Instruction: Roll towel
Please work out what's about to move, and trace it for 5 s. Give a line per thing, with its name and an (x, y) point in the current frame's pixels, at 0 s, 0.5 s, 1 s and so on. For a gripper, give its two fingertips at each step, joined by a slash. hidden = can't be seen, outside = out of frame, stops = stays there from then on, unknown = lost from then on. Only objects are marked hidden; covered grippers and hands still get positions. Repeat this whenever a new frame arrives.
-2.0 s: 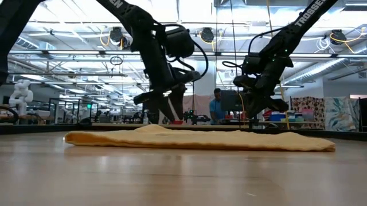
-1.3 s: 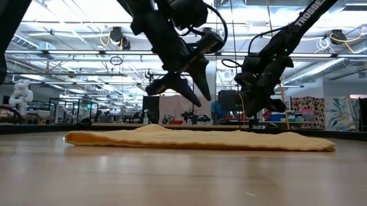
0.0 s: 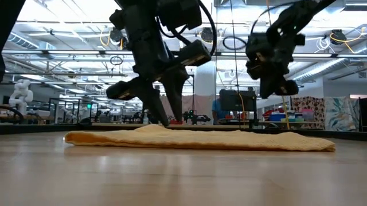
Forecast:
yellow waffle-weave towel: (198, 139) (198, 139) (198, 139) (198, 139) (198, 139) (198, 139) (198, 139) (191, 138) (185, 136) (182, 135) (185, 130)
robot's left gripper: (166, 126)/(177, 121) (167, 126)/(177, 122) (178, 115)/(192, 107) (201, 69)/(217, 56) (197, 75)/(211, 63) (193, 65)/(207, 49) (188, 63)/(202, 46) (210, 57)/(224, 41) (250, 70)/(282, 51) (262, 85)/(299, 80) (268, 96)/(286, 95)
robot's right gripper: (261, 97)/(262, 99) (293, 93)/(296, 95) (308, 90)/(320, 101) (320, 96)/(339, 116) (316, 117)/(344, 137) (309, 135)/(339, 155) (307, 138)/(326, 150) (311, 139)/(312, 139) (284, 102)/(284, 102) (273, 93)/(273, 93) (270, 91)/(270, 91)

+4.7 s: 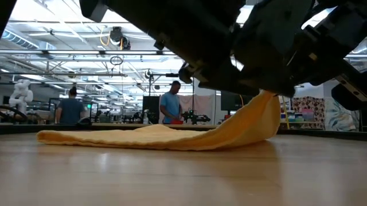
yellow waffle-weave towel: (181, 135) (187, 127) (193, 118) (200, 108) (205, 103) (207, 104) (207, 104) (204, 105) (200, 106) (197, 109) (197, 111)
robot's left gripper: (258, 93)/(291, 93) (271, 99)/(277, 99) (285, 82)/(286, 82) (292, 26)/(292, 25) (309, 12)/(310, 11) (307, 18)/(308, 17) (305, 1)/outside (242, 6)/outside (249, 6)/outside (244, 26)/(275, 1) (255, 28)/(265, 21)
robot's right gripper: (272, 93)/(272, 93) (269, 91)/(270, 91) (274, 67)/(291, 85) outside/(313, 17) (357, 8)/(305, 36) (332, 38)/(304, 49) (318, 44)/(317, 44) (302, 47)/(301, 47) (284, 42)/(284, 42) (274, 45)/(274, 45) (273, 44)/(273, 44)

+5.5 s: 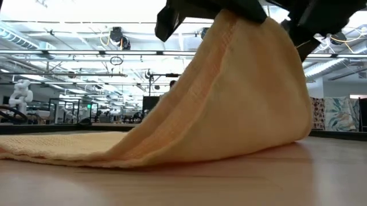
yellow waffle-weave towel: (196, 113) (187, 97) (185, 93) (185, 93) (184, 94) (185, 95) (187, 97) stops
robot's left gripper: (261, 19)/(263, 18) (275, 2)/outside (277, 5)/(279, 2) (277, 5)/(280, 2) (257, 28)/(270, 15) (260, 30)/(278, 10) (267, 21)/(269, 19) stops
robot's right gripper: (306, 27)/(289, 46) (340, 24)/(310, 45) (314, 37)/(300, 47) (290, 40)/(288, 43) (281, 26)/(281, 27) (268, 30)/(268, 30) (279, 46)/(279, 46) (281, 4)/(270, 18) (284, 29)/(282, 30) (286, 35)/(286, 35) (291, 36)/(291, 36)

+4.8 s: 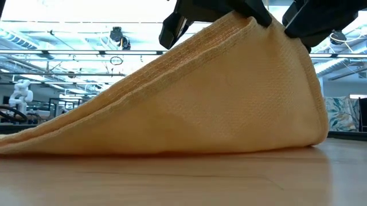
yellow waffle-weave towel: (189, 98) (187, 95) (190, 99) (190, 99) (190, 100) (191, 102) (188, 101) (158, 88) (115, 106) (121, 114) (128, 123)
robot's left gripper: (267, 24)/(269, 22) (272, 18)/(273, 17) (269, 23)/(269, 23) (271, 17)/(275, 12) (250, 20)/outside (257, 18)/(267, 9) (263, 18)/(265, 16) outside (81, 13)/(78, 11) (28, 44)/(24, 42) outside
robot's right gripper: (289, 36)/(289, 36) (301, 39)/(295, 45) (292, 9)/(264, 40) (280, 35)/(279, 36) (267, 42)/(267, 42) (267, 42)/(267, 42) (280, 41)/(275, 48) outside/(347, 50) outside/(341, 101) (342, 120)/(318, 120) (333, 153)/(316, 152)

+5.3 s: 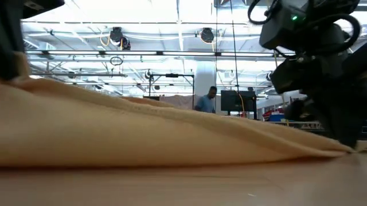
yellow waffle-weave towel: (132, 128) (168, 126) (204, 117) (183, 140) (183, 140) (183, 141) (183, 142) (184, 139) (188, 123) (199, 86) (203, 68)
robot's left gripper: (26, 77)/(23, 77) (110, 77)/(109, 78) (89, 76)/(88, 77) (94, 77)/(93, 78) (92, 78)/(91, 79) (91, 79)/(90, 80) (88, 81)/(86, 82) (83, 83)/(82, 84) (77, 52)/(75, 52) outside outside
robot's right gripper: (360, 160)/(357, 160) outside outside outside outside outside outside outside outside outside outside

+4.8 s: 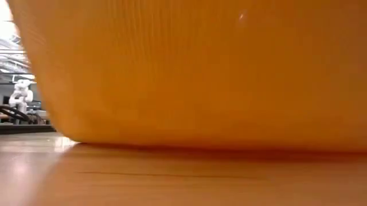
yellow waffle-weave towel: (209, 54) (194, 88) (186, 120) (181, 143) (181, 143) (181, 146) (181, 151) (181, 153) (181, 153) (182, 158) (183, 163)
robot's left gripper: outside outside (63, 4)/(62, 3) (81, 17)/(80, 17) (79, 24)/(78, 23) (74, 48)/(73, 48) (82, 58)/(81, 59) (87, 61)/(85, 62) (85, 64)/(84, 66) (66, 62)/(61, 66) (89, 13)/(97, 5)

